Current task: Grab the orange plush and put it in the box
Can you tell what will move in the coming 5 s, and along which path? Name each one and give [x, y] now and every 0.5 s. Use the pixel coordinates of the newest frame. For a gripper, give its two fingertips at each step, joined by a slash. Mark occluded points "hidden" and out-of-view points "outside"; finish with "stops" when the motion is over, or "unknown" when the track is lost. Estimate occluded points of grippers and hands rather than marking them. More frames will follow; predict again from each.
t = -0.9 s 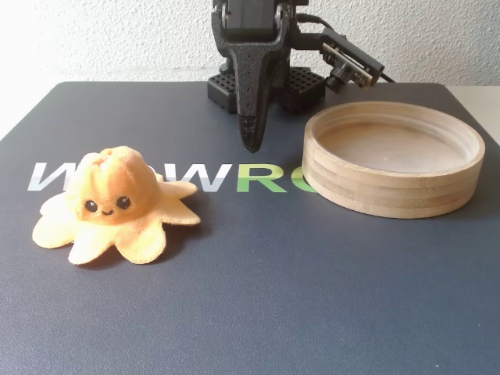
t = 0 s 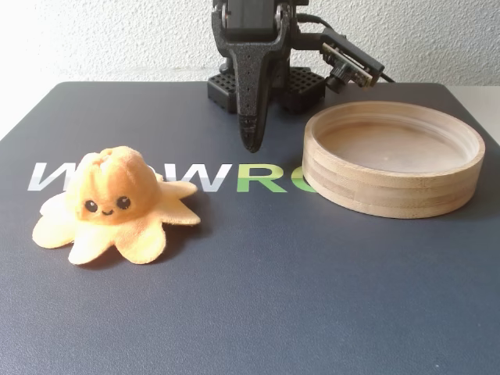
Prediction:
orange octopus plush: [115, 205] [115, 205] [115, 205] [115, 205] [120, 203] [177, 182] [359, 101] [425, 68] [414, 105] [409, 134] [408, 140]
black robot gripper: [252, 151]/[254, 148] [255, 152]/[257, 148] [256, 105]/[260, 102] [80, 128]/[180, 120] [43, 193]/[161, 167] [161, 177]/[188, 157] [356, 101]/[357, 89] [427, 69]/[418, 62] [418, 71]/[411, 64] [367, 76]/[366, 70] [286, 82]/[293, 78]

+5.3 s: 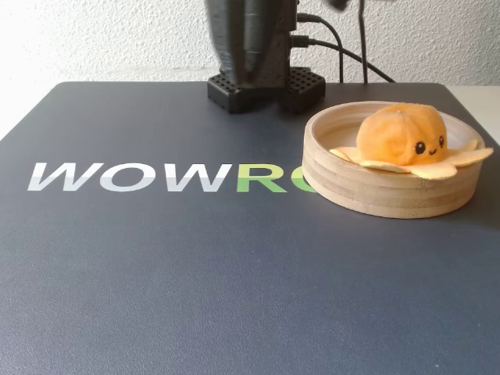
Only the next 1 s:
black robot gripper: [238, 86]/[250, 83] [262, 104]/[265, 100] [269, 105]/[272, 108]

